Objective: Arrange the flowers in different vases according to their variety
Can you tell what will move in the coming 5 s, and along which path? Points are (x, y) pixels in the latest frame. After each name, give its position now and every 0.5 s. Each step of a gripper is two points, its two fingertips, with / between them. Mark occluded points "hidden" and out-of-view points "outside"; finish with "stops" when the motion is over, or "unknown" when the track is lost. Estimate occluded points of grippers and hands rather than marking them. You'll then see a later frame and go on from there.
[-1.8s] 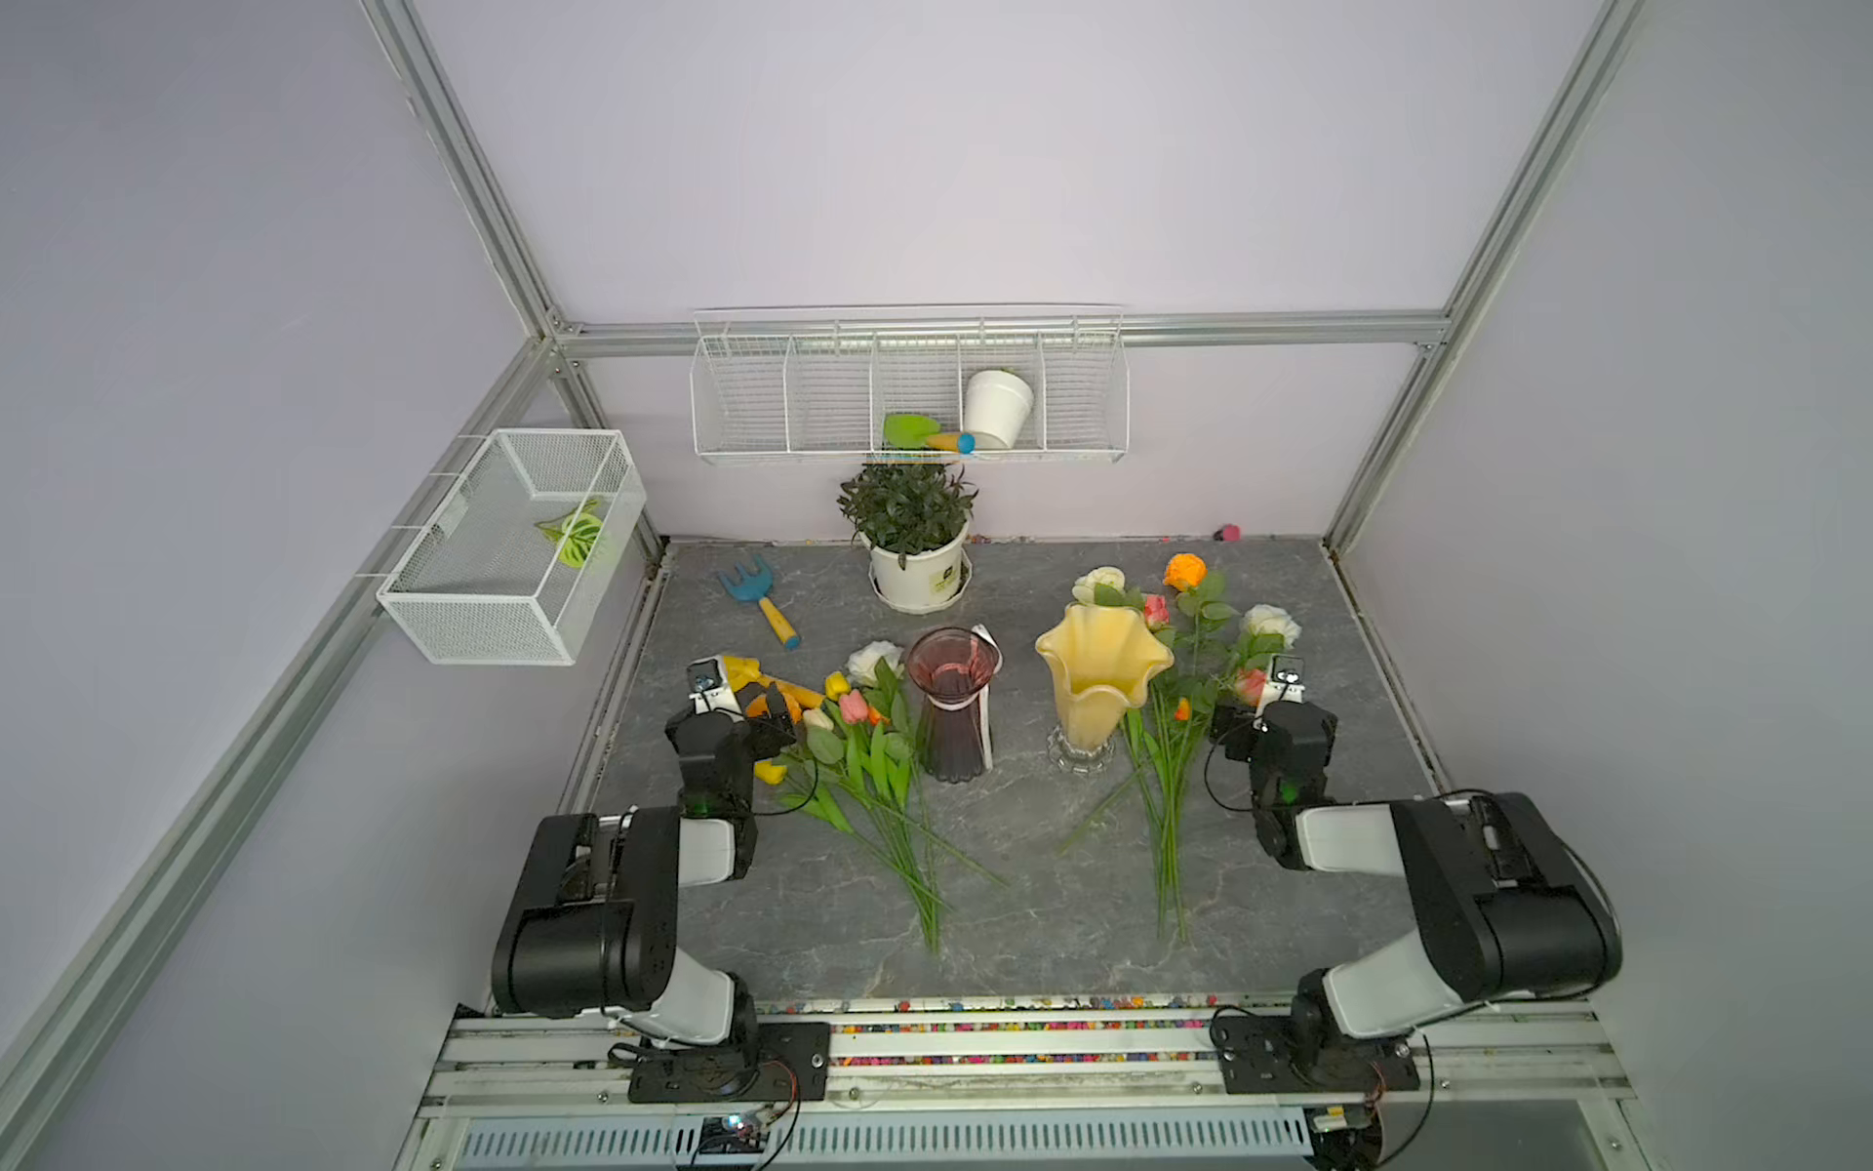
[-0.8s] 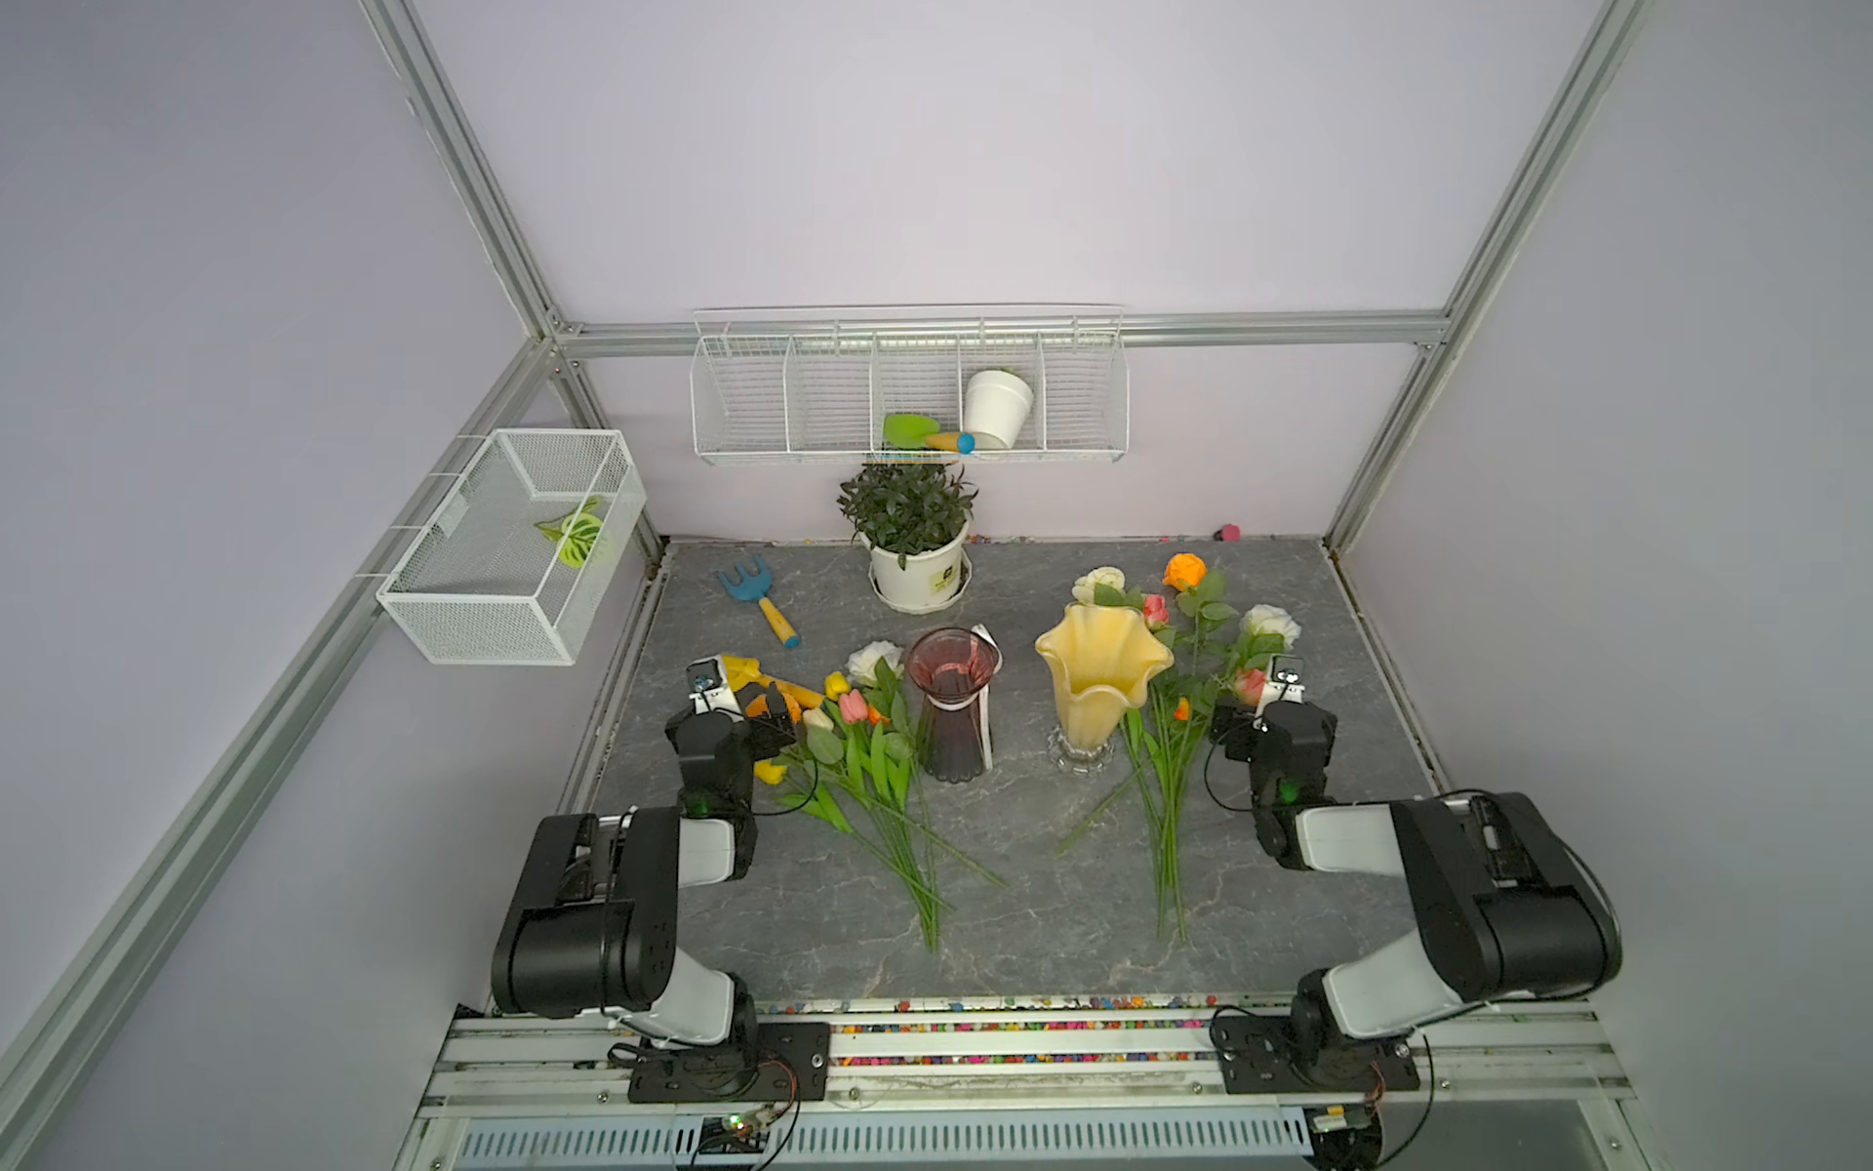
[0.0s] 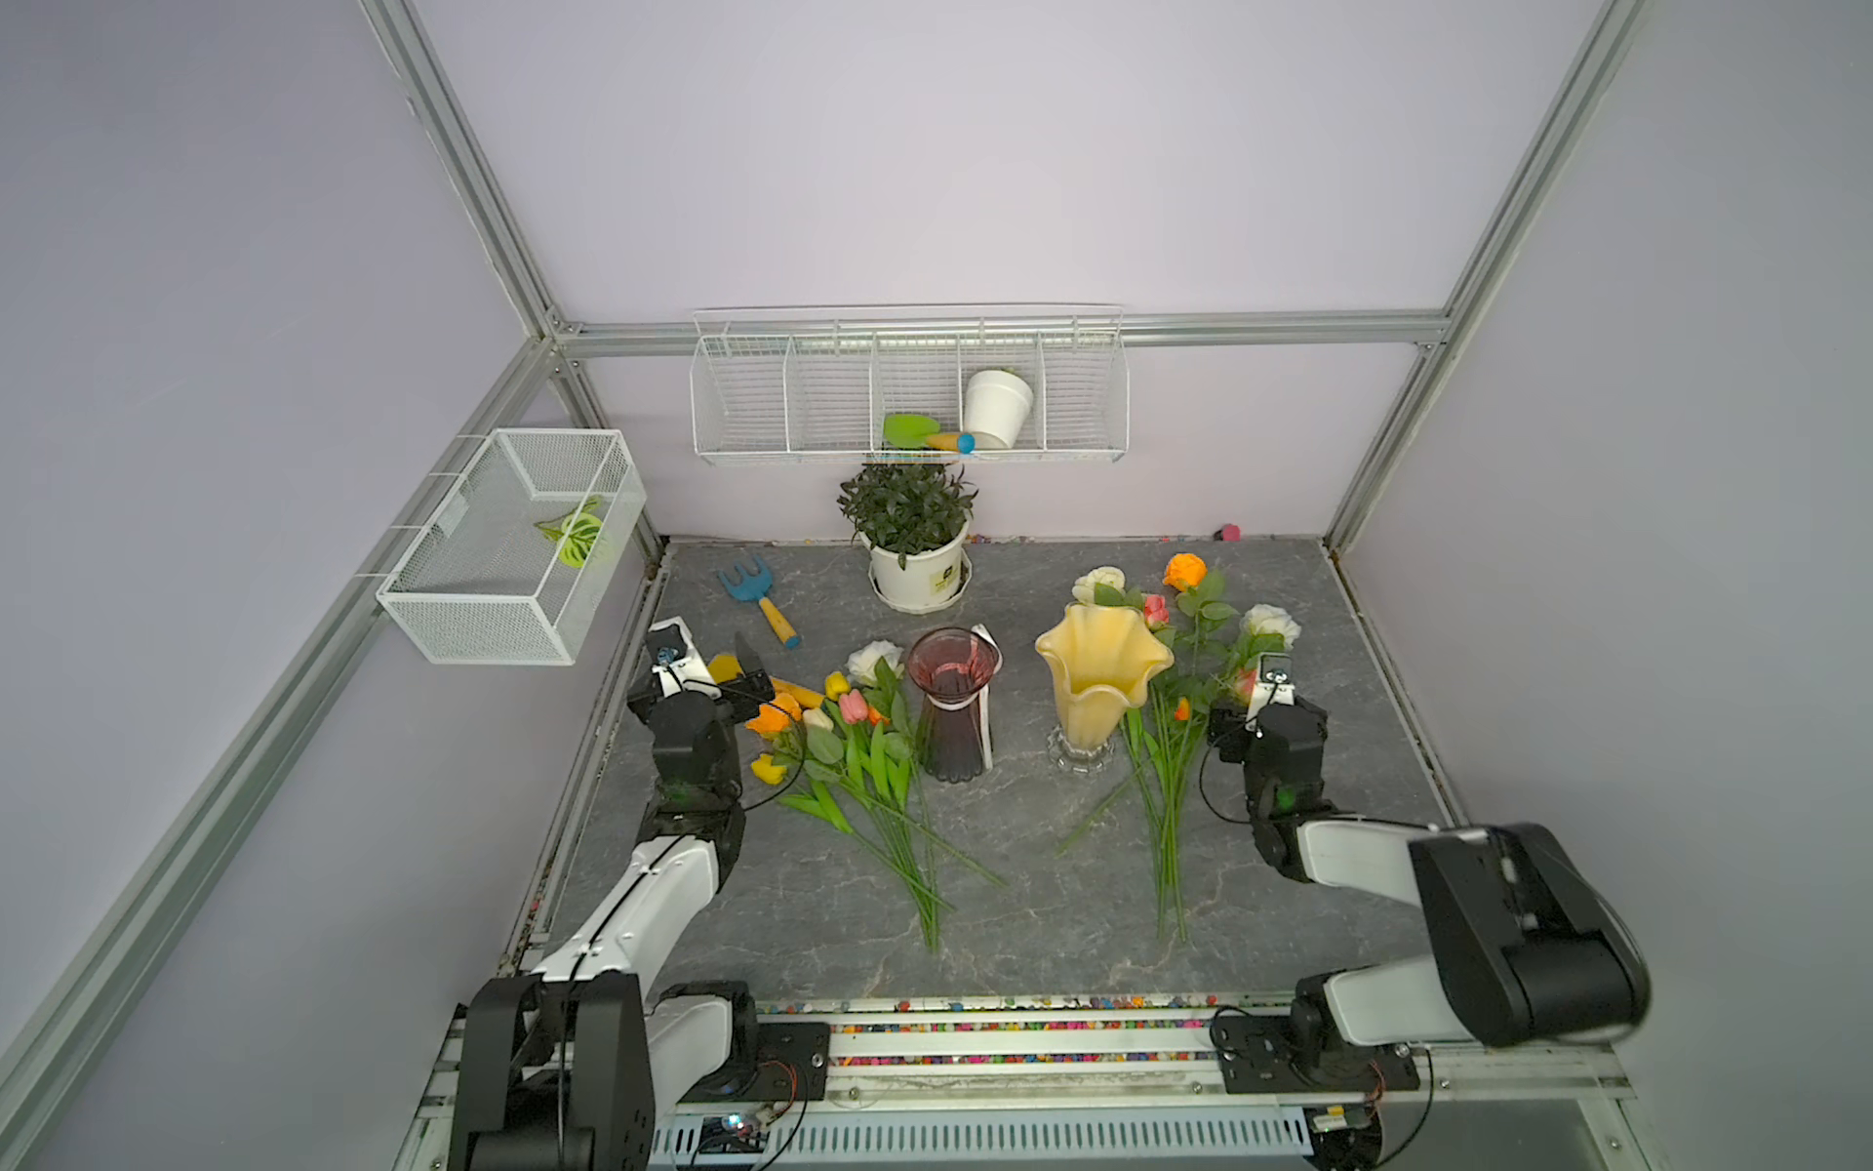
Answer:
pink rose: (1165, 711) (1165, 711) (1165, 711) (1165, 711) (1165, 711) (1166, 699) (1182, 655) (1288, 427) (1223, 405) (1162, 408) (1141, 496)
robot's left gripper: (661, 663)/(741, 639) (695, 633)/(774, 613) (727, 645)/(800, 622) (729, 649)/(802, 626) stops
robot's right gripper: (1226, 692)/(1294, 699) (1240, 574)/(1305, 582) (1171, 719)/(1200, 721) (1155, 742)/(1179, 744) (1163, 743)/(1175, 744) (1163, 743)/(1173, 744) (1185, 702)/(1189, 703) (1257, 556)/(1261, 556) (1193, 392)/(1197, 392) (1141, 518)/(1144, 518) (1100, 566)/(1136, 562)

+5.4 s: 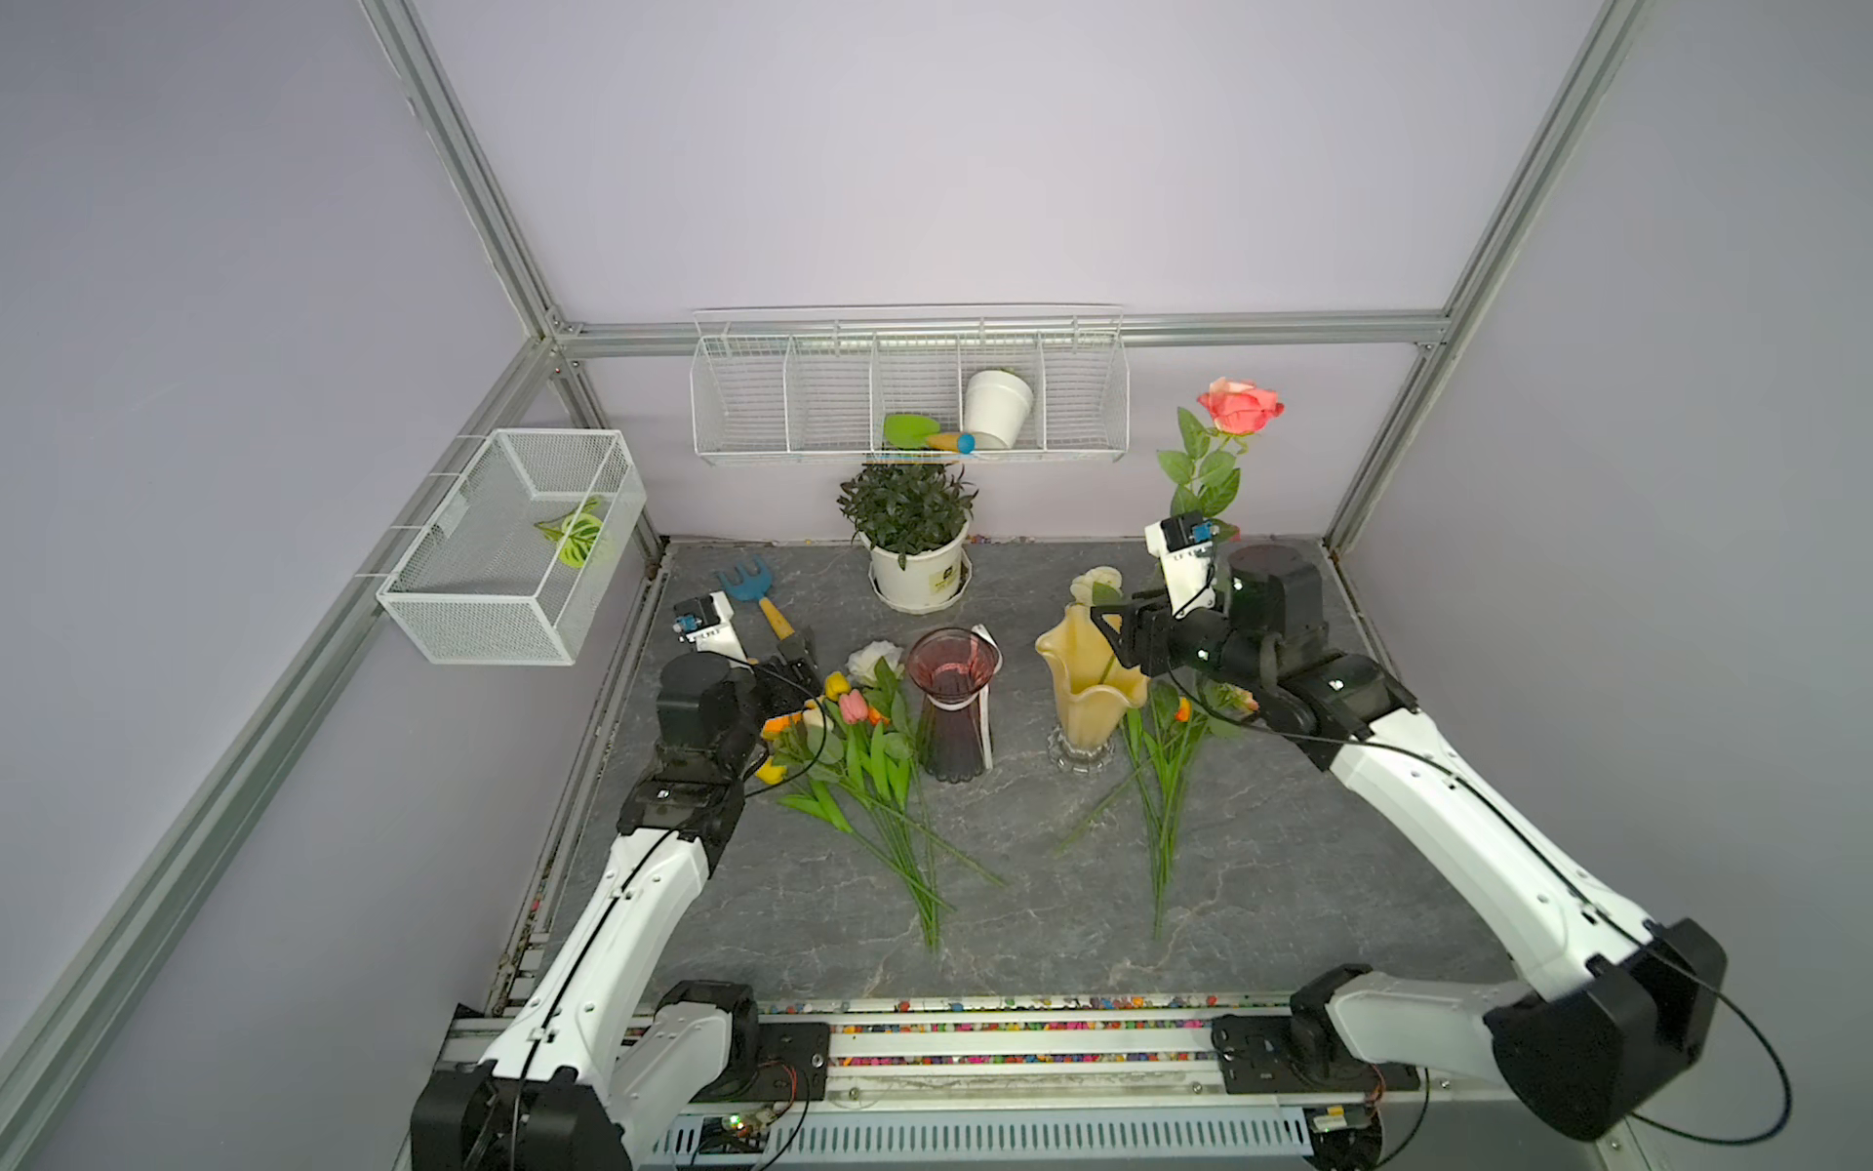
robot's left gripper: (745, 653)/(809, 633) (833, 756)/(870, 712) (890, 812)/(918, 767) (882, 811)/(899, 782) (872, 843)/(887, 817) (877, 835)/(888, 815) (883, 826)/(885, 822) (883, 809)/(885, 806) (879, 821)/(882, 817) (881, 822)/(886, 816) (878, 834)/(900, 809)
robot's right gripper: (1091, 612)/(1131, 600) (1070, 695)/(1096, 671) (1069, 705)/(1080, 694) (1071, 706)/(1075, 701) (1069, 707)/(1071, 705) (1067, 709)/(1069, 707) (1067, 709)/(1069, 707) (1065, 710)/(1067, 708) (1061, 714)/(1066, 710) stops

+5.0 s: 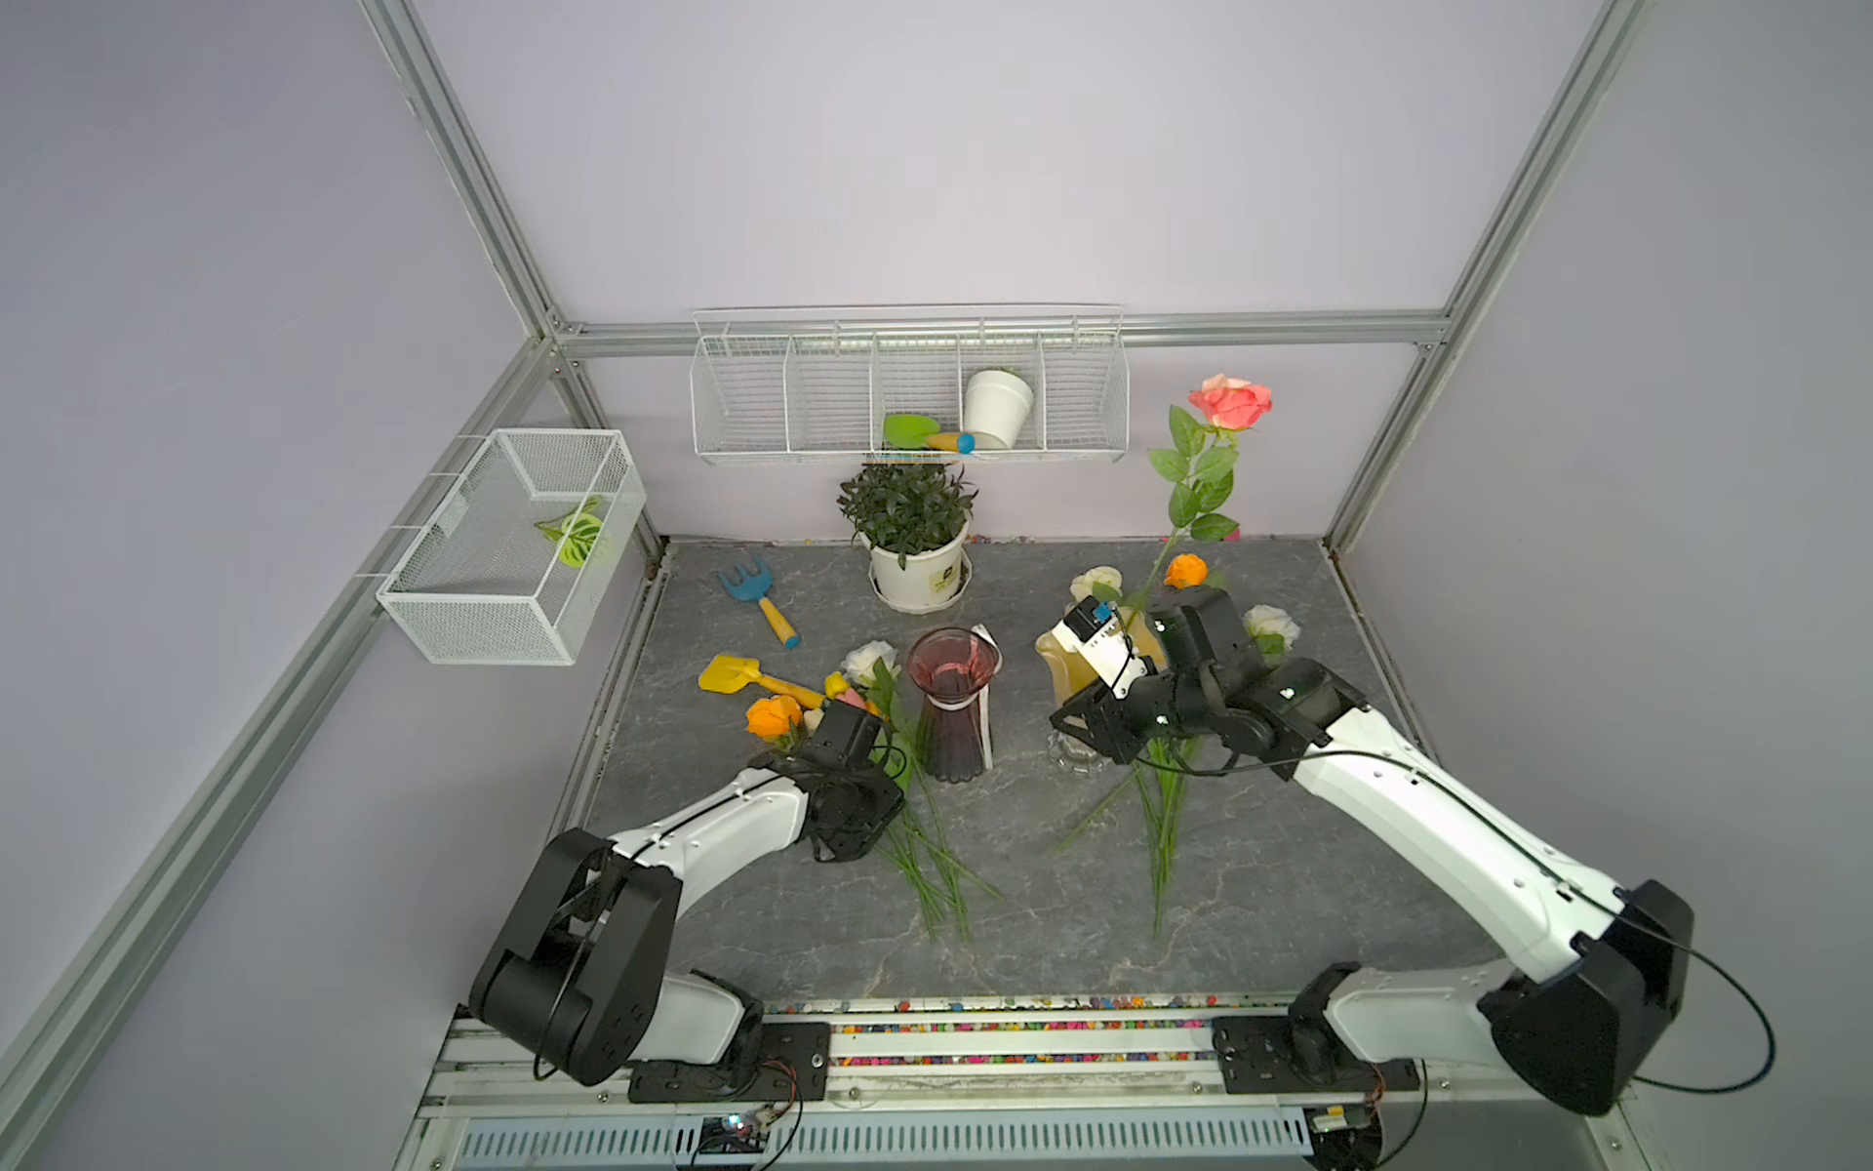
orange rose: (840, 779) (840, 779) (840, 779) (840, 779) (841, 779) (833, 765) (795, 672) (827, 485) (998, 284) (1043, 402) (1088, 521)
robot's left gripper: (878, 834)/(900, 809) (889, 808)/(907, 786) (903, 829)/(919, 807) (902, 842)/(918, 820) (901, 848)/(913, 830) (903, 839)/(905, 836) (866, 756)/(869, 753) (834, 554)/(839, 552) (1062, 437)/(1066, 438) (1127, 541)/(1130, 542) (1100, 617)/(1116, 623)
robot's right gripper: (1052, 723)/(1066, 710) (1052, 725)/(1065, 712) (1052, 726)/(1065, 713) (1048, 731)/(1061, 718) (1048, 731)/(1061, 718) (1049, 732)/(1062, 720) (1046, 728)/(1059, 715) (1151, 641)/(1173, 632) (1240, 672)/(1270, 677) (1241, 703)/(1270, 711) (1226, 709)/(1272, 721)

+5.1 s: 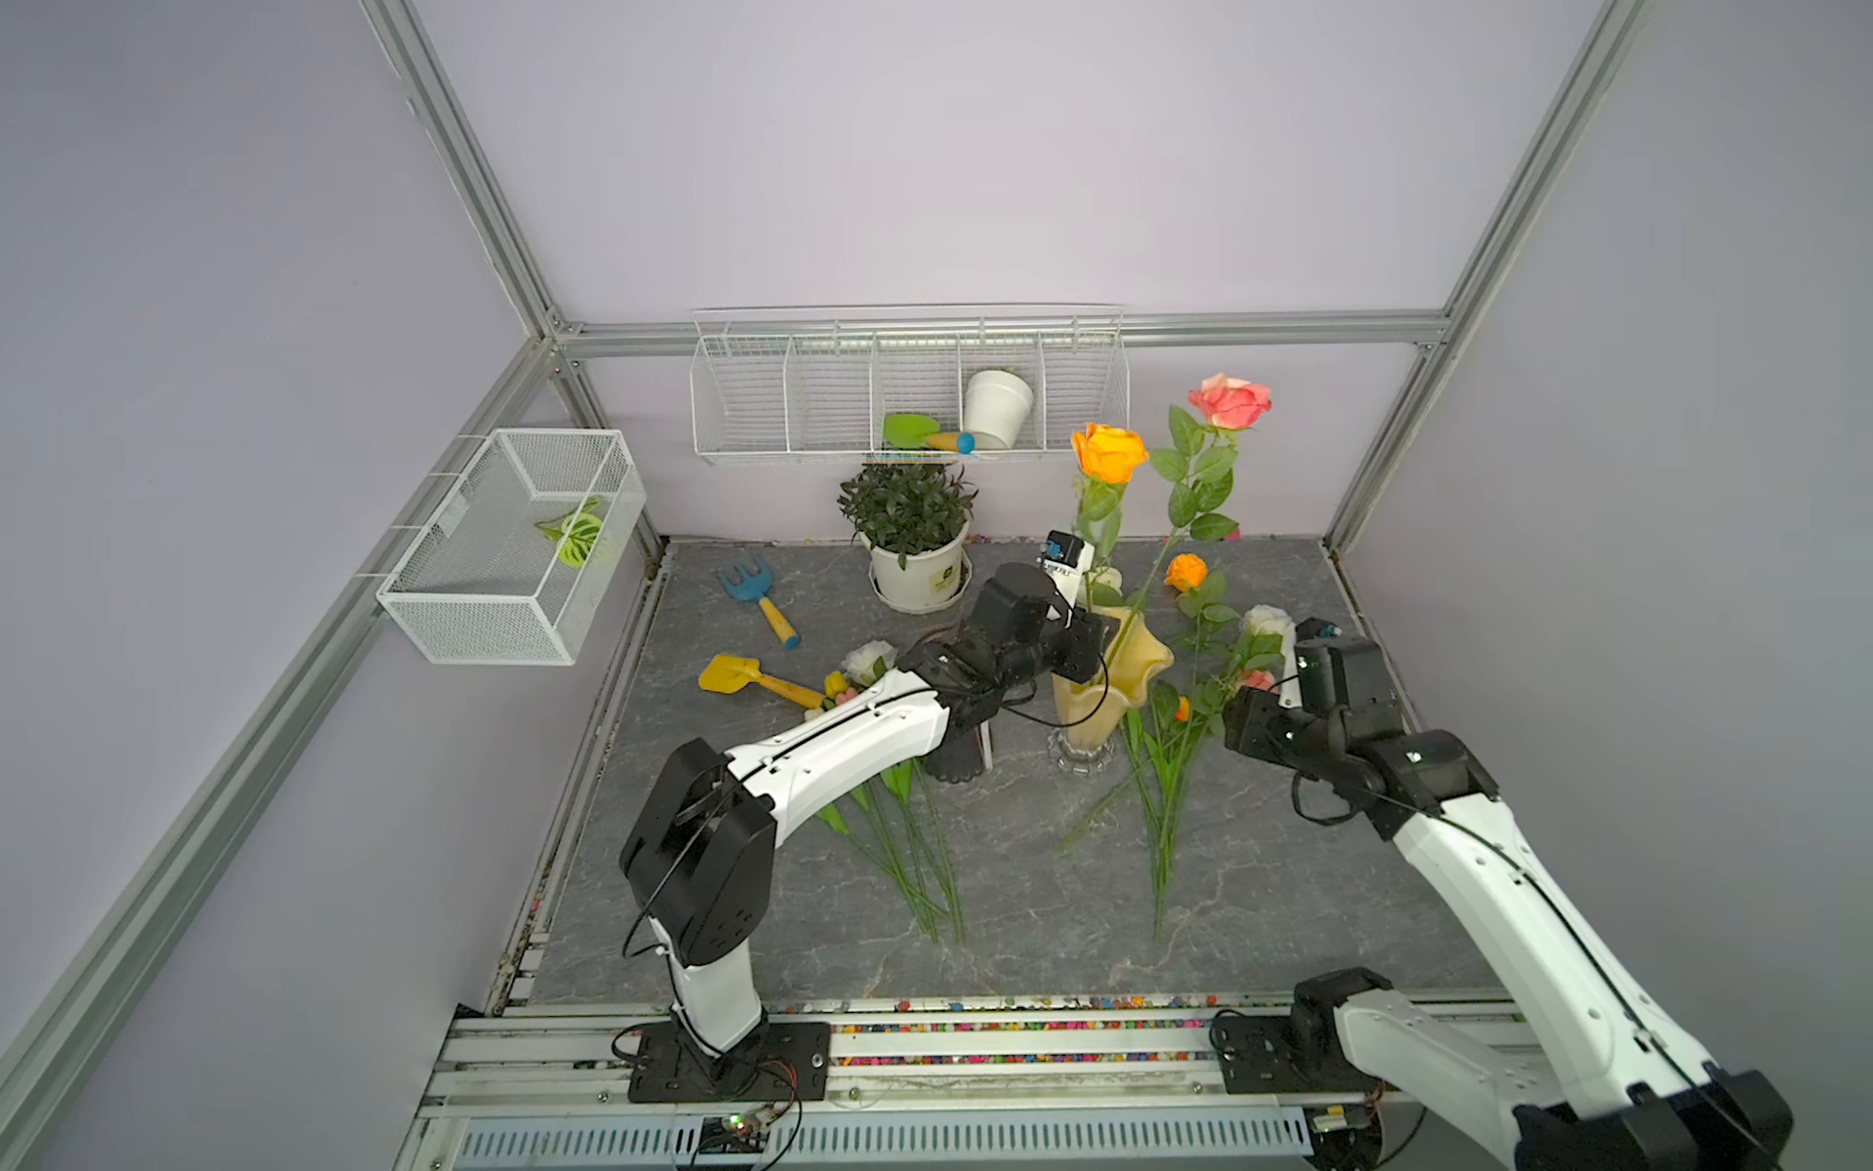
orange rose: (1188, 662) (1188, 662) (1188, 662) (1188, 662) (1189, 658) (1241, 613) (1347, 497) (1317, 373) (1176, 343) (1148, 431) (1164, 498)
robot's left gripper: (1087, 616)/(1121, 628) (1073, 633)/(1121, 648) (1072, 645)/(1135, 670) (1051, 644)/(1116, 669) (1029, 663)/(1094, 684) (990, 669)/(1057, 685) (877, 720)/(942, 701) (860, 753)/(913, 716) (851, 797)/(899, 753) (846, 824)/(891, 776) (857, 838)/(892, 801)
robot's right gripper: (1226, 711)/(1273, 724) (1219, 723)/(1252, 734) (1197, 671)/(1214, 676) (1187, 654)/(1204, 659) (1188, 659)/(1197, 661) (1222, 628)/(1225, 629) (1361, 578)/(1367, 579) (1282, 454)/(1288, 453) (1157, 402)/(1162, 401) (1103, 520)/(1131, 514) (1123, 550)/(1126, 549)

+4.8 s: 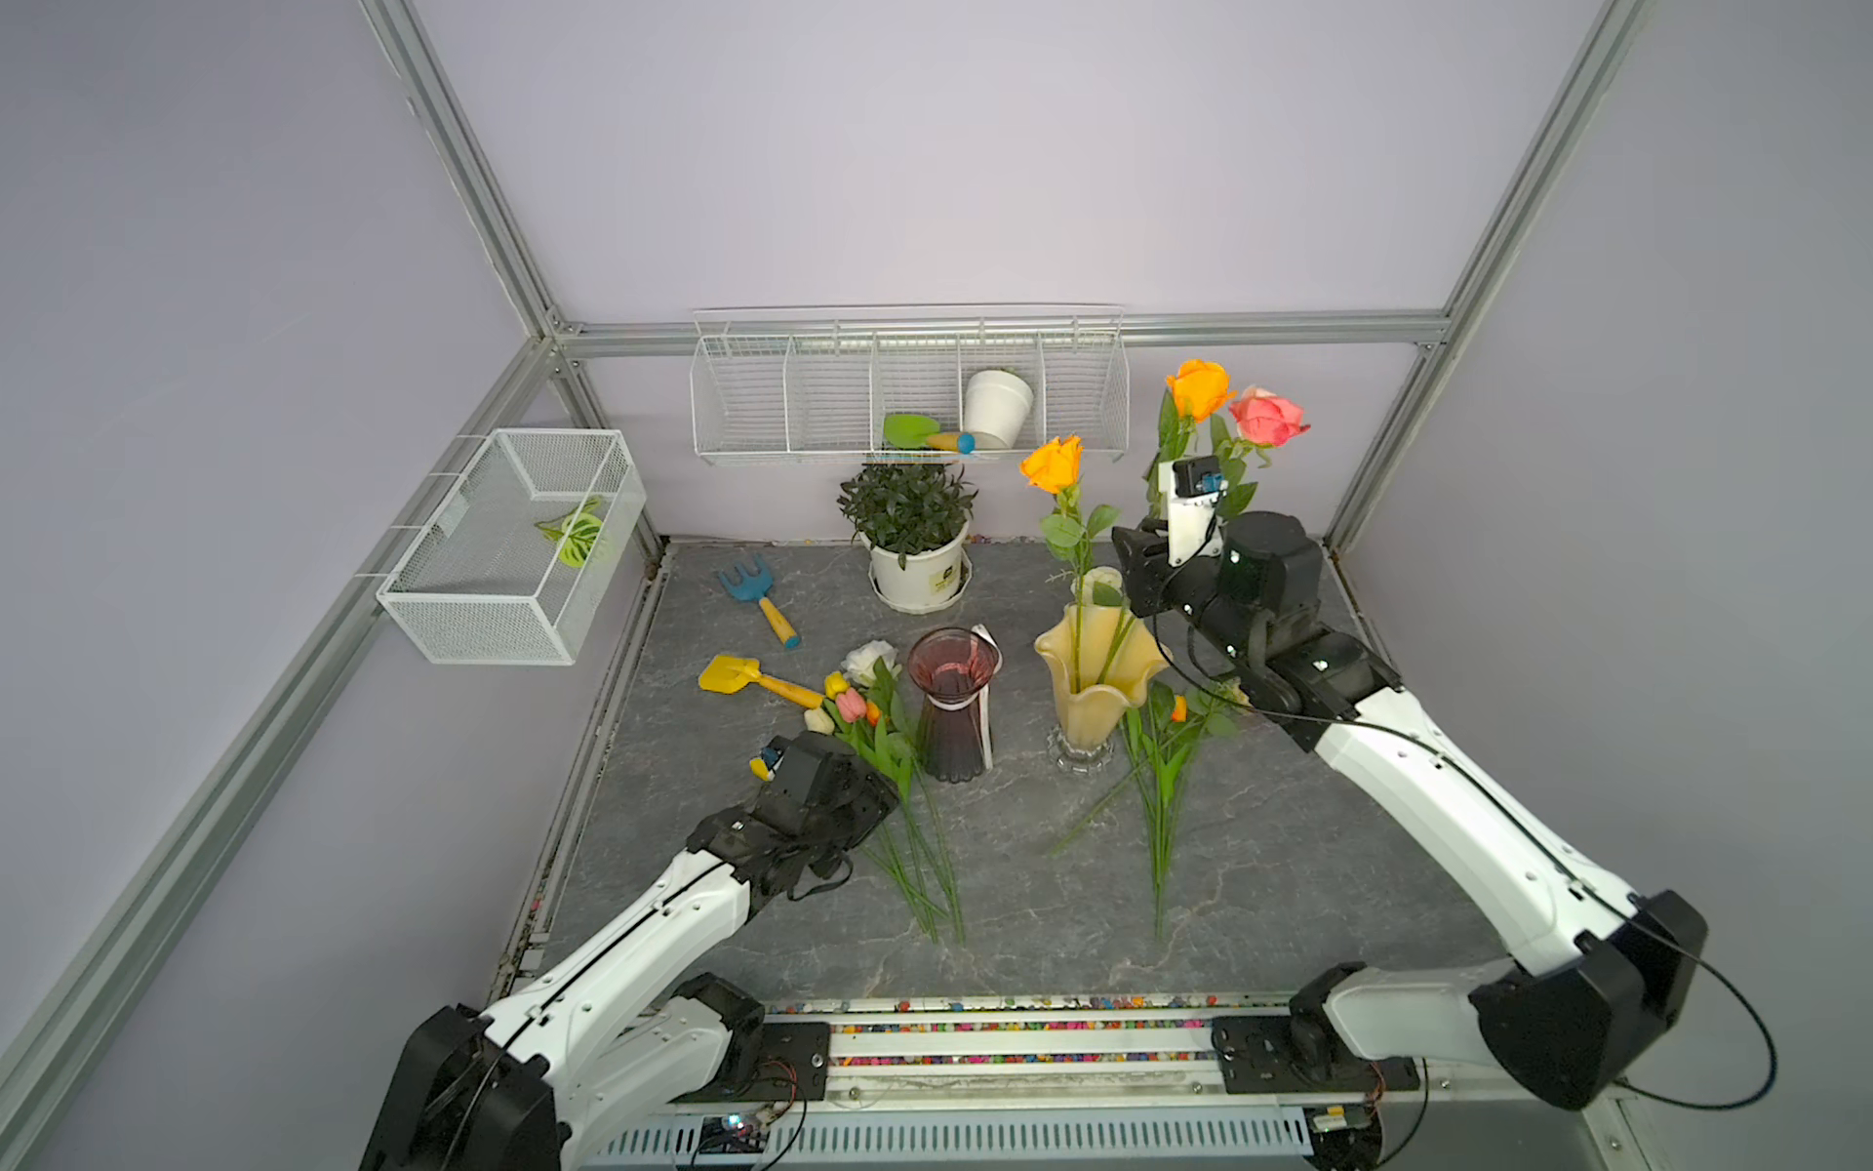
cream tulip: (866, 796) (866, 796) (866, 796) (866, 796) (853, 783) (823, 665) (832, 493) (919, 460) (953, 558) (942, 683) (939, 694)
robot's left gripper: (849, 834)/(892, 787) (871, 824)/(899, 796) (869, 825)/(891, 803) (868, 829)/(882, 815) (871, 825)/(873, 822) (831, 696)/(834, 694) (870, 537)/(874, 537) (937, 527)/(940, 527) (971, 604)/(974, 605) (926, 640)/(973, 640) (927, 649)/(982, 652)
robot's right gripper: (1112, 532)/(1142, 525) (1115, 595)/(1118, 594) (1115, 627)/(1117, 626) (1114, 630)/(1117, 629) (1116, 636)/(1118, 635) (1115, 704)/(1117, 703) (1100, 715)/(1102, 714) (1125, 717)/(1127, 716) (1167, 696)/(1200, 692) (1214, 714)/(1253, 730) (1189, 738)/(1217, 751)

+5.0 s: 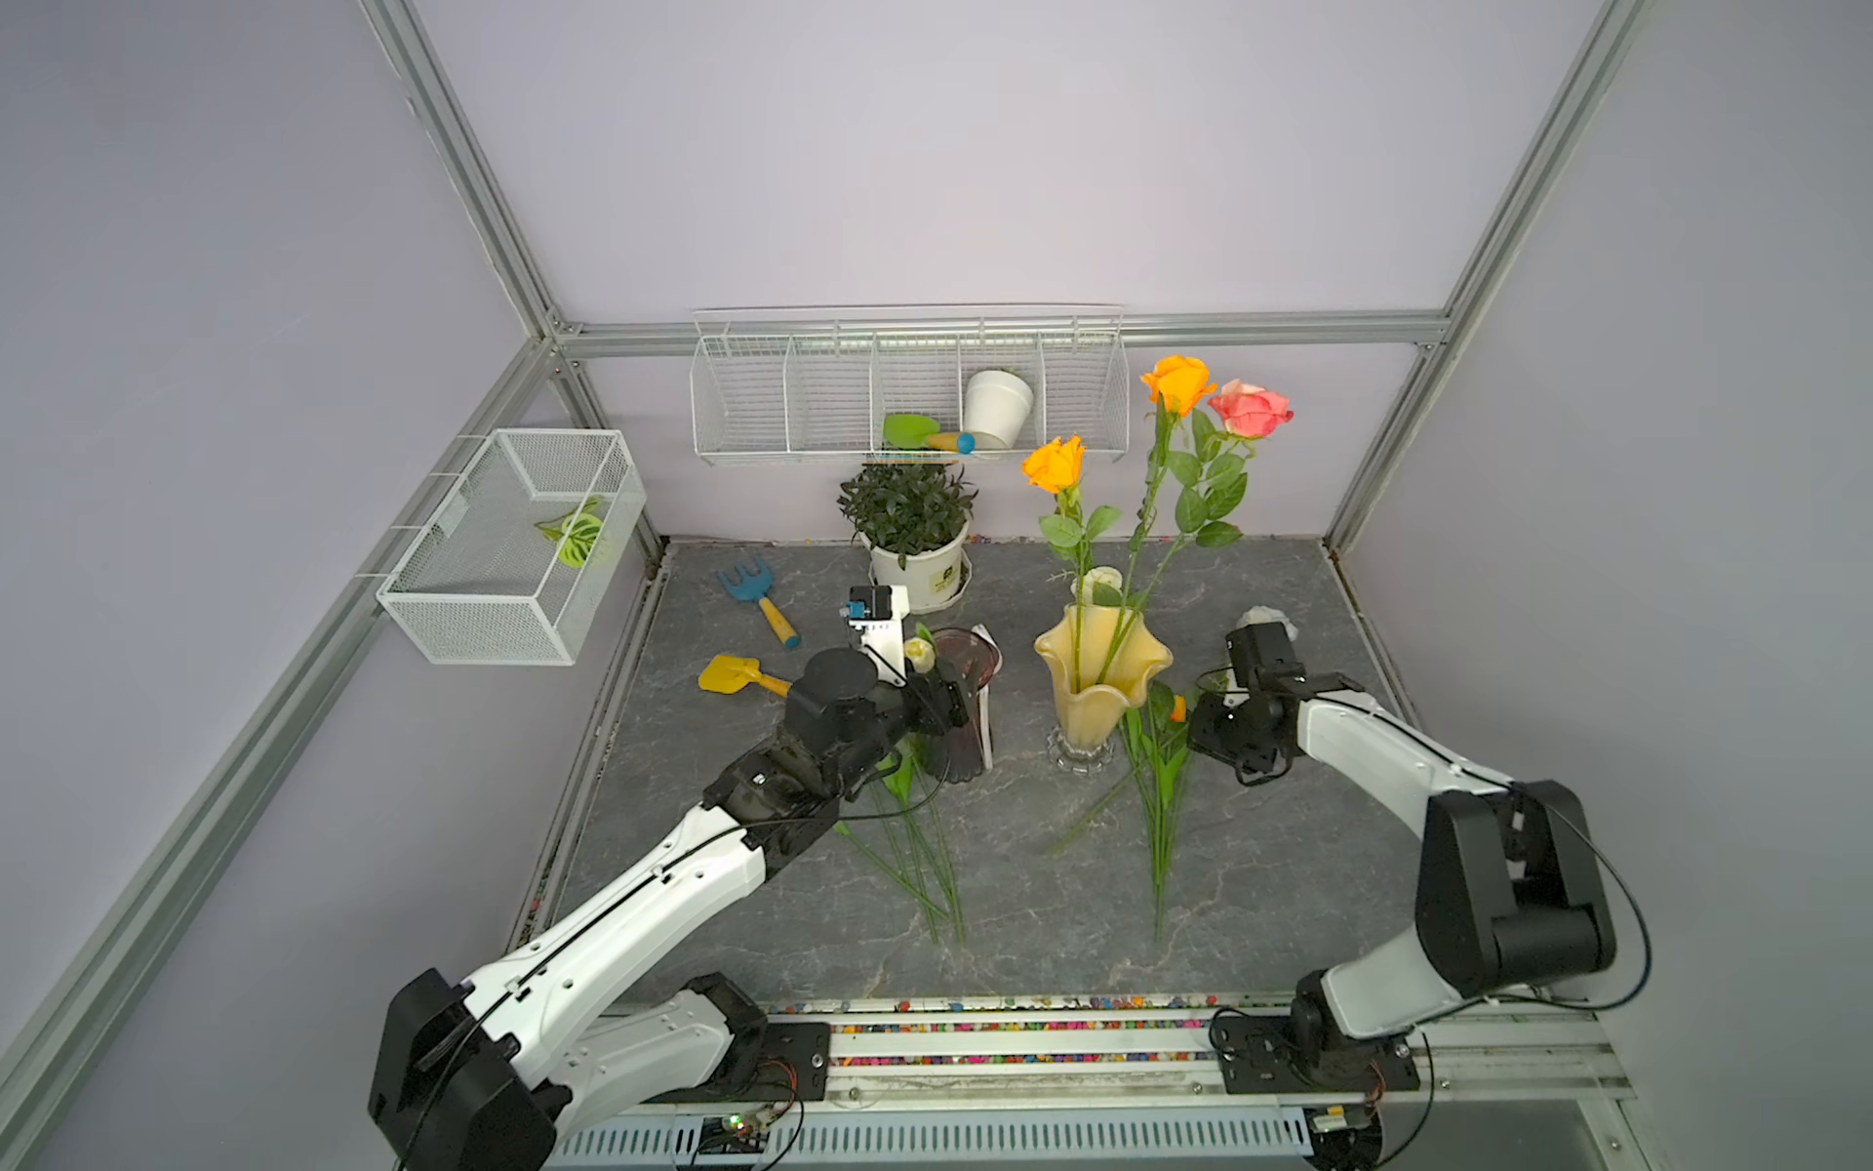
white rose: (1220, 682) (1257, 643) (1297, 601) (1318, 539) (1215, 346) (1138, 423) (1083, 539) stops
robot's left gripper: (927, 649)/(982, 652) (944, 649)/(1000, 664) (929, 663)/(986, 677) (880, 750)/(930, 747) (868, 791)/(914, 775) (831, 849)/(869, 802) (832, 863)/(862, 805) (826, 868)/(855, 822) (843, 861)/(872, 829) (839, 881)/(867, 850) (855, 860)/(864, 849)
robot's right gripper: (1189, 738)/(1217, 751) (1184, 742)/(1202, 749) (1210, 725)/(1214, 726) (1284, 648)/(1289, 649) (1176, 471)/(1180, 469) (1077, 524)/(1092, 519) (1083, 589)/(1114, 577) (1091, 658)/(1107, 647) (1087, 665)/(1103, 655) (1084, 671)/(1099, 660) (1101, 685)/(1116, 674)

